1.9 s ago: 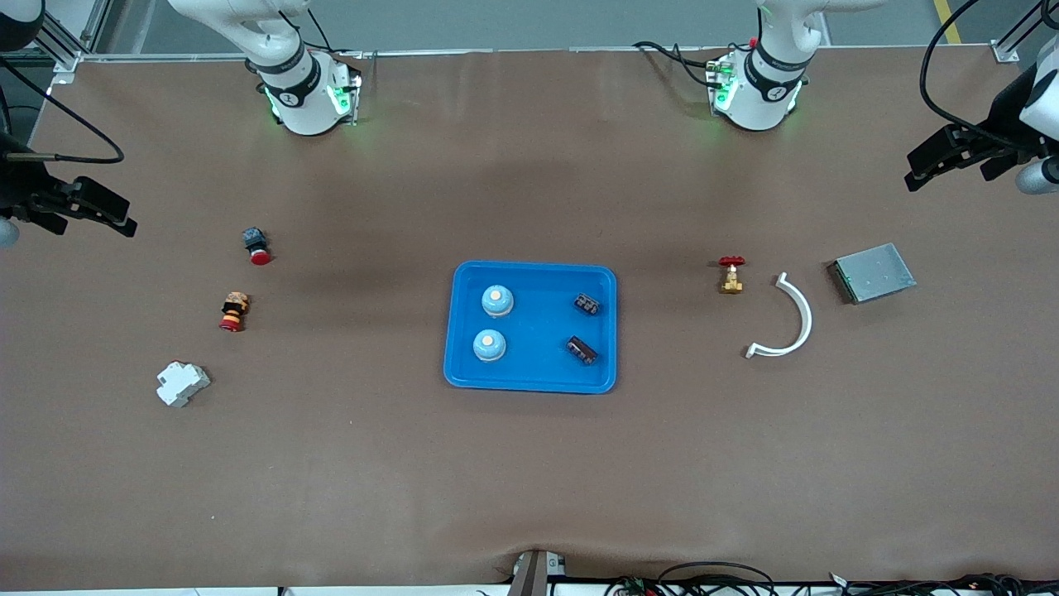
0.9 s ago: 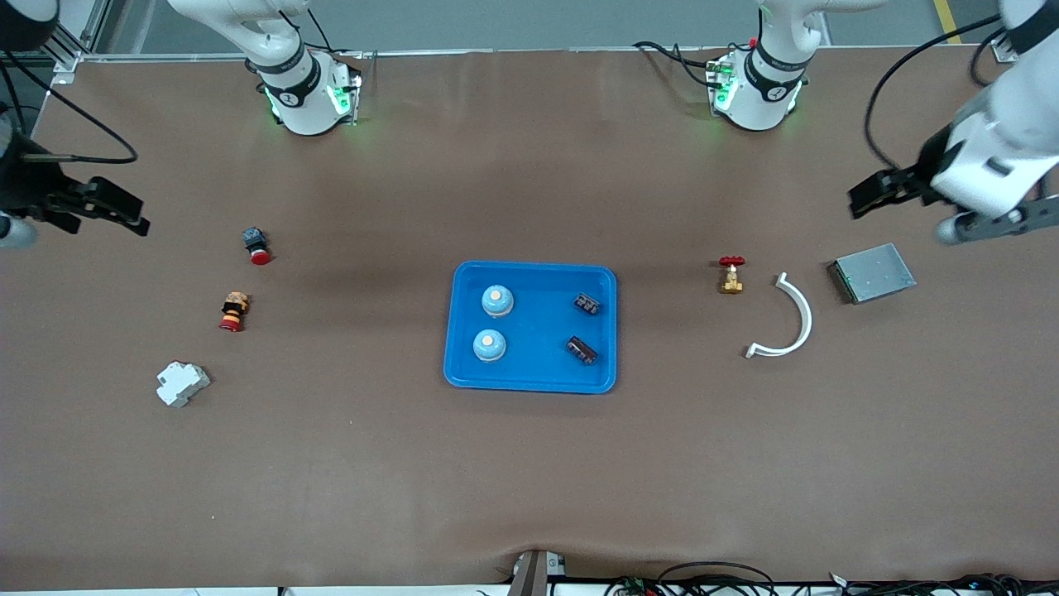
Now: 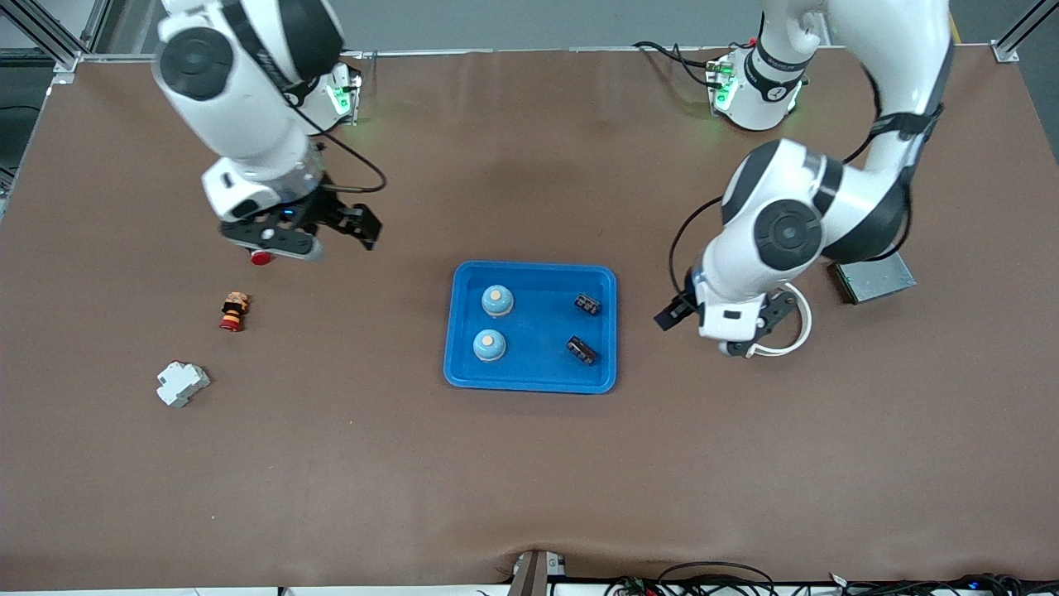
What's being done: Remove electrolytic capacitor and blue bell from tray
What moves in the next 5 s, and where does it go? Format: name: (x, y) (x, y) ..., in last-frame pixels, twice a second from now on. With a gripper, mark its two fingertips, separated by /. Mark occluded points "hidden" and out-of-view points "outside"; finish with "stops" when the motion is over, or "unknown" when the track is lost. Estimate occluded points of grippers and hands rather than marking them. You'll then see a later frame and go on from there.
blue bell: (496, 300) (496, 300) (496, 300) (496, 300) (496, 300) (496, 300) (496, 300) (496, 300) (465, 300) (432, 301) (394, 298)
short black electrolytic capacitor: (586, 303) (586, 303) hidden hidden hidden hidden hidden hidden hidden hidden (768, 311)
robot's left gripper: (669, 316)/(708, 284) (608, 326)/(636, 290) (580, 331)/(602, 293) (580, 323)/(596, 287) (581, 313)/(590, 293) (592, 319)/(598, 305) (667, 342)/(673, 326) (766, 345)/(772, 330) (755, 323)/(761, 309) (762, 317)/(768, 303) (763, 341)/(779, 302)
robot's right gripper: (315, 234)/(368, 245) (397, 250)/(442, 265) (444, 263)/(485, 281) (455, 270)/(493, 288) (464, 281)/(501, 299) (474, 285)/(511, 303) (477, 288)/(513, 306) (485, 295)/(510, 307) (488, 292)/(514, 304) (446, 296)/(476, 306) (374, 290)/(405, 295)

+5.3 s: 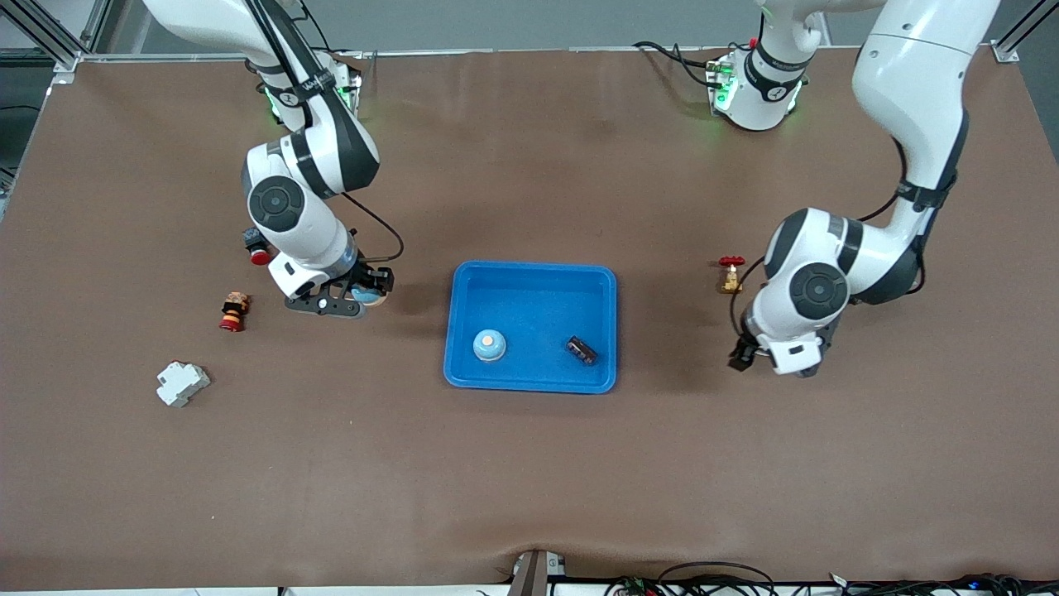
blue bell: (367, 291) (356, 291) (334, 298) stops
robot's left gripper: (738, 356)/(755, 315) (660, 381)/(682, 342) (601, 368)/(625, 334) (570, 361)/(591, 332) (570, 354)/(580, 342) (583, 355)/(593, 342) (678, 369)/(687, 354) (749, 377)/(759, 362) (813, 378)/(825, 364) (862, 374)/(875, 362) (886, 380)/(899, 369)
robot's right gripper: (353, 288)/(383, 291) (342, 288)/(371, 290) (318, 295)/(347, 296) (317, 298)/(345, 299) (322, 297)/(349, 299) (315, 298)/(354, 300) (346, 300)/(389, 306) (417, 296)/(461, 307) (450, 314)/(492, 328) (458, 324)/(499, 339) (463, 332)/(503, 348)

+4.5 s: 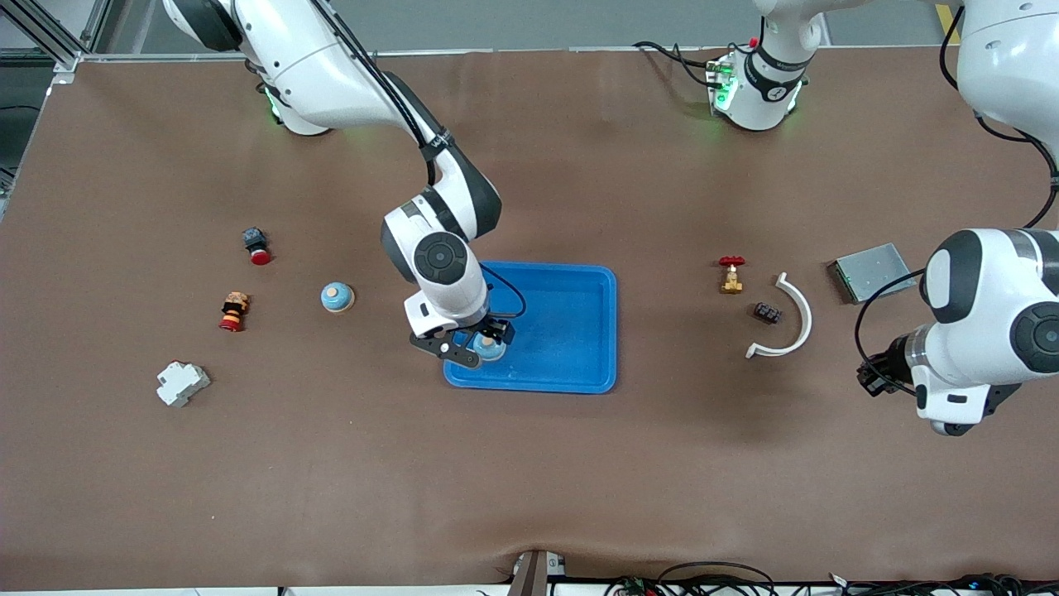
blue bell: (488, 344) (488, 344) (488, 344) (488, 344) (488, 344) (472, 349) (425, 357) (374, 361) (343, 352) (323, 349) (316, 351)
robot's left gripper: (864, 373)/(877, 362) (886, 381)/(900, 370) (854, 380)/(866, 369) (819, 365)/(830, 355) (818, 356)/(828, 345) (811, 368)/(835, 345) (846, 387)/(883, 359) (920, 368)/(976, 343) (953, 323)/(1016, 299) (953, 268)/(1021, 249) (942, 219)/(1010, 205)
robot's right gripper: (458, 324)/(499, 339) (464, 332)/(503, 348) (469, 335)/(508, 350) (477, 342)/(505, 352) (477, 339)/(504, 350) (466, 336)/(495, 345) (409, 356)/(441, 361) (357, 359)/(388, 361) (329, 352)/(360, 351) (303, 352)/(334, 350) (300, 353)/(330, 350)

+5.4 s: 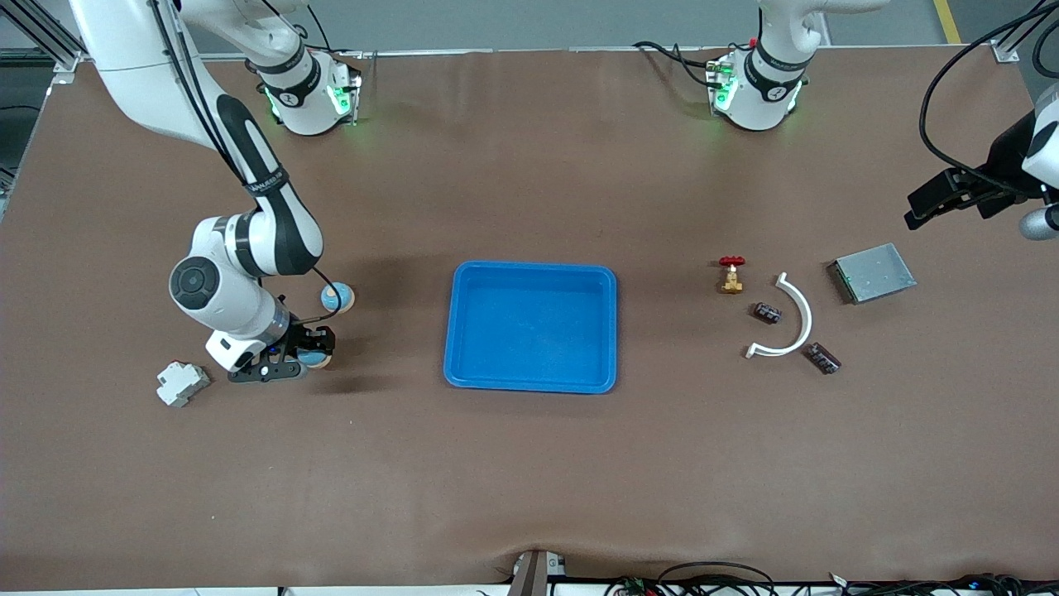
robot's left gripper: (912, 224)/(978, 213) (914, 236)/(979, 223) (904, 227)/(971, 216) (898, 225)/(965, 214) (898, 225)/(965, 214) (911, 223)/(979, 212) (929, 219)/(998, 208) (921, 218)/(989, 206) (925, 218)/(993, 206) (941, 219)/(1008, 205) (949, 224)/(1014, 208)
robot's right gripper: (299, 354)/(328, 351) (302, 356)/(331, 353) (305, 356)/(334, 353) (303, 356)/(334, 353) (297, 355)/(339, 351) (289, 356)/(332, 352) (268, 348)/(314, 343) (223, 332)/(273, 327) (134, 298)/(192, 296) (81, 272)/(142, 272) (54, 251)/(117, 252)

